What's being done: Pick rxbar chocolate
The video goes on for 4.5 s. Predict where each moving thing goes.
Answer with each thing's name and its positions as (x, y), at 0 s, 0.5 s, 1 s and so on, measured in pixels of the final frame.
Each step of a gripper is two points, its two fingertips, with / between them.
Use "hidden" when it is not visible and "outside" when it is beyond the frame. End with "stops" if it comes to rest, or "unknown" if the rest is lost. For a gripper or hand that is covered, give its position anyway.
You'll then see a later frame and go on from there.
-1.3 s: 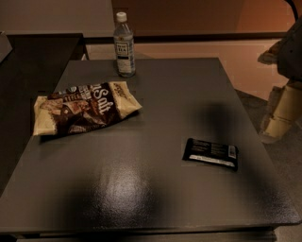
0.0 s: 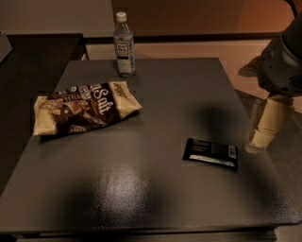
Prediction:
black rxbar chocolate bar: (211, 154) (211, 154) (211, 154) (211, 154) (211, 154) (211, 154) (211, 154) (213, 155) (210, 149) (204, 134)
robot gripper: (252, 150)/(240, 73) (246, 160)/(234, 85) (240, 170)/(227, 98) (234, 179)/(221, 109) (228, 180)/(216, 118) (223, 176)/(212, 125) (218, 173)/(208, 133) (218, 168)/(210, 139) (214, 160)/(206, 135) (208, 145)/(200, 119)

